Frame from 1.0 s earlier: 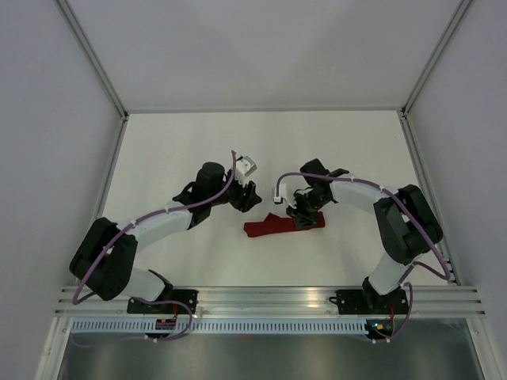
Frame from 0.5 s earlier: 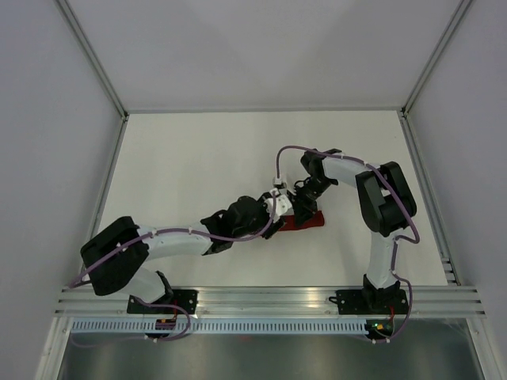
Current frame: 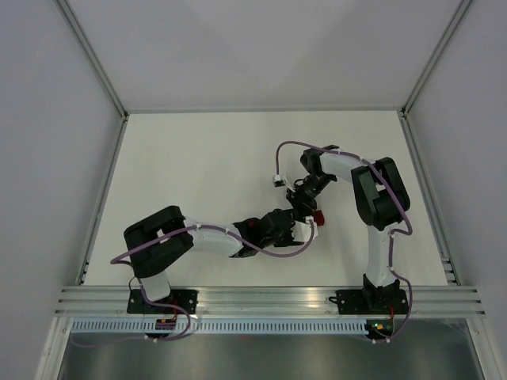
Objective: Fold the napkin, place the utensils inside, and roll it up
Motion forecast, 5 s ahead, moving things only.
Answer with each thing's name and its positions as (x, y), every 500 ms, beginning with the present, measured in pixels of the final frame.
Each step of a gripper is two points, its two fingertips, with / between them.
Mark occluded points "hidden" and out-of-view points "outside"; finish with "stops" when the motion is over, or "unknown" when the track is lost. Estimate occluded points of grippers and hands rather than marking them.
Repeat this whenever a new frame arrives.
dark red rolled napkin: (285, 224) (285, 224) (285, 222) (286, 214) (287, 208) (291, 204) (295, 202) (299, 202) (302, 201) (306, 194) (307, 188)
robot's left gripper: (287, 216)/(291, 232) (287, 218)/(288, 226) (286, 219)/(287, 224) (286, 211)/(288, 215) (291, 205)/(294, 207) (294, 203)/(298, 204) (296, 202)/(300, 203) (298, 202)/(304, 203) (299, 202)/(309, 202) stops
robot's right gripper: (296, 225)/(296, 222) (296, 226)/(296, 222) (297, 219)/(298, 211) (304, 192)/(309, 184) (309, 192)/(316, 184) (309, 187)/(319, 183) (305, 189)/(318, 188) (302, 187)/(315, 187) (303, 184)/(312, 184) (305, 177)/(315, 175) (305, 170)/(315, 169)

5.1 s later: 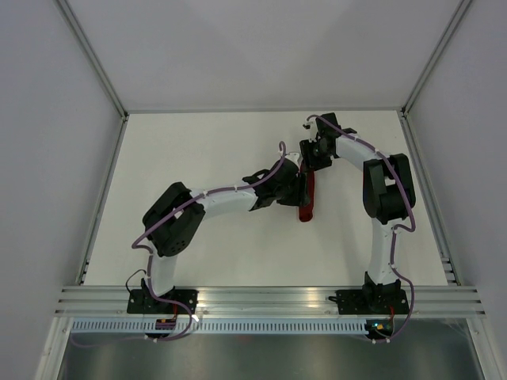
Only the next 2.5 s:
robot's left gripper: (297, 200)/(309, 201) (294, 198)/(307, 200) (294, 195)/(307, 197) (287, 189)/(299, 191) (259, 184)/(272, 188) (247, 187)/(261, 193)
robot's right gripper: (304, 170)/(315, 168) (301, 168)/(315, 165) (301, 167)/(315, 164) (308, 153)/(324, 150) (350, 153)/(374, 148) (351, 177)/(377, 170)

